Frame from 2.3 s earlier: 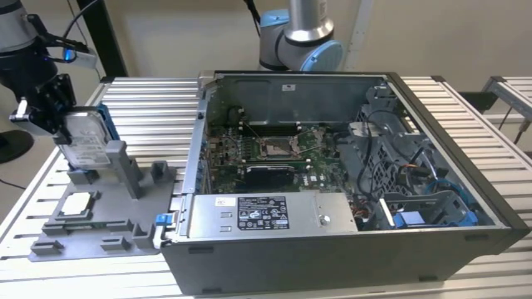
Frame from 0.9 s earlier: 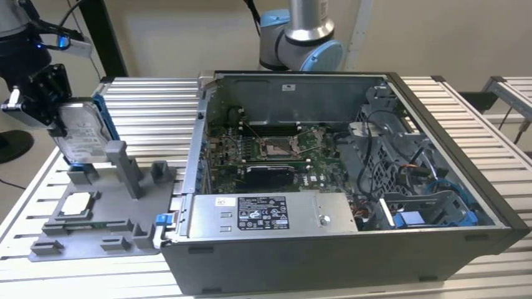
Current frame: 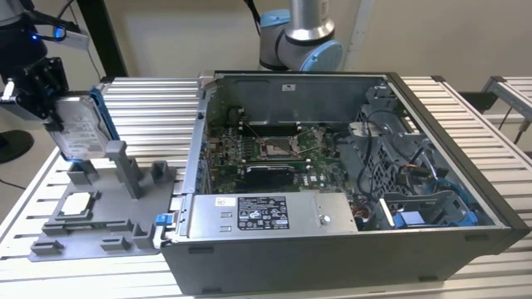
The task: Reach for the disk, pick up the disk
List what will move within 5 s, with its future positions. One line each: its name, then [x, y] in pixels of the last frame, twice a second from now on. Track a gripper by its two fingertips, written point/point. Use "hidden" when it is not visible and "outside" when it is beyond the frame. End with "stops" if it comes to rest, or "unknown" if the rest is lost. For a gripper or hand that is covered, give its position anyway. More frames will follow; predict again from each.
hard disk in blue caddy: [85, 126] [83, 124] [81, 121] [79, 117] [77, 114] [76, 110] [74, 107] [72, 103] [70, 99] [68, 96] [66, 92]
gripper: [64, 133]/[64, 133] [62, 129]/[62, 129] [60, 126]/[60, 126] [58, 123]/[58, 123] [56, 120]/[56, 120] [53, 116]/[53, 116] [51, 113]/[51, 113] [49, 109]/[49, 109] [47, 105]/[47, 105] [44, 102]/[44, 102] [42, 98]/[42, 98]

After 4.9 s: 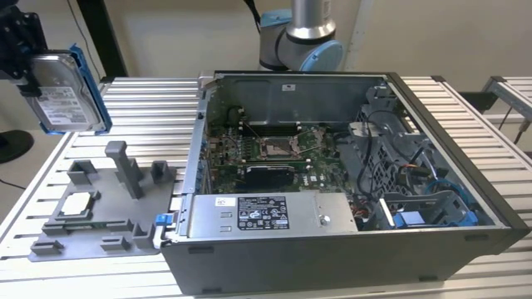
hard disk in blue caddy: [66, 93] [64, 89] [62, 86] [60, 82] [59, 78] [57, 73] [54, 69] [52, 64] [49, 60] [46, 55] [44, 51]
gripper: [42, 99]/[42, 99] [40, 96]/[40, 96] [38, 92]/[38, 92] [36, 89]/[36, 89] [33, 85]/[33, 85] [31, 81]/[31, 81] [28, 77]/[28, 77] [26, 73]/[26, 73] [23, 69]/[23, 69] [20, 64]/[20, 64] [17, 58]/[17, 58]

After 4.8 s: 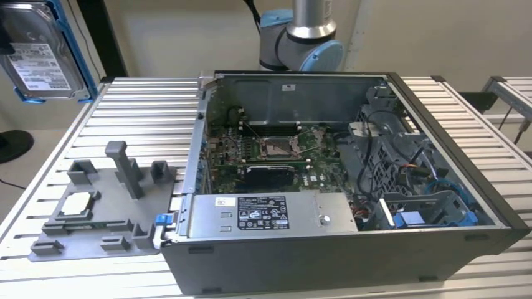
hard disk in blue caddy: [45, 52] [43, 48] [40, 44] [39, 40] [38, 39] [38, 39] [40, 39] [45, 39] [51, 39] [59, 39] [68, 39]
gripper: [18, 60]/[18, 60] [15, 56]/[15, 56] [12, 51]/[12, 51] [9, 47]/[9, 47] [9, 46]/[9, 46] [9, 46]/[9, 46] [11, 46]/[11, 46] [16, 47]/[16, 47] [23, 47]/[23, 47] [30, 47]/[30, 47] [38, 47]/[38, 47]

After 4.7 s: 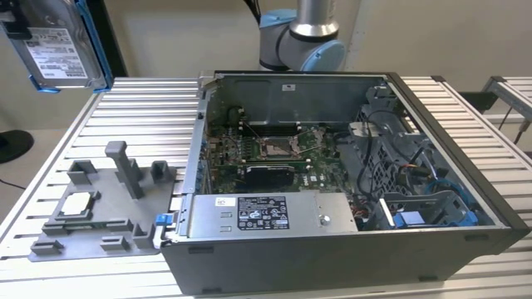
hard disk in blue caddy: [62, 39] [71, 39] [80, 39] [89, 39] [98, 39] [107, 39] [116, 39] [127, 39] [137, 39] [147, 39] [156, 39]
gripper: [33, 47]/[33, 47] [41, 47]/[41, 47] [50, 47]/[50, 47] [60, 47]/[60, 47] [69, 47]/[69, 47] [79, 47]/[79, 47] [88, 47]/[88, 47] [101, 47]/[101, 47] [110, 47]/[110, 47] [119, 47]/[119, 47] [129, 47]/[129, 47]

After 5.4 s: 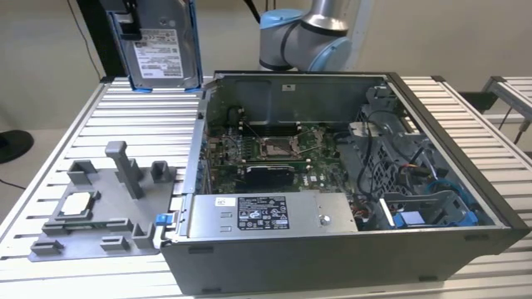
hard disk in blue caddy: [164, 39] [174, 39] [184, 39] [193, 39] [203, 39] [212, 39] [221, 39] [230, 39] [239, 39] [248, 39] [258, 39]
gripper: [138, 47]/[138, 47] [148, 47]/[148, 47] [159, 47]/[159, 47] [169, 47]/[169, 47] [179, 47]/[179, 47] [188, 47]/[188, 47] [197, 47]/[197, 47] [207, 47]/[207, 47] [216, 47]/[216, 47] [226, 47]/[226, 47] [236, 47]/[236, 47]

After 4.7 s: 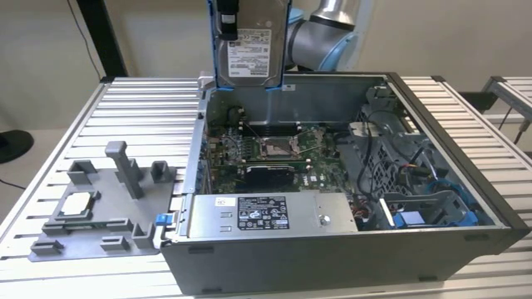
hard disk in blue caddy: [252, 39] [262, 39] [273, 39] [283, 39] [293, 39] [303, 39] [312, 39] [321, 39] [331, 39] [341, 39] [351, 39]
gripper: [230, 47]/[230, 47] [240, 47]/[240, 47] [250, 47]/[250, 47] [261, 47]/[261, 47] [271, 47]/[271, 47] [280, 47]/[280, 47] [290, 47]/[290, 47] [298, 47]/[298, 47] [308, 47]/[308, 47] [318, 47]/[318, 47] [329, 47]/[329, 47]

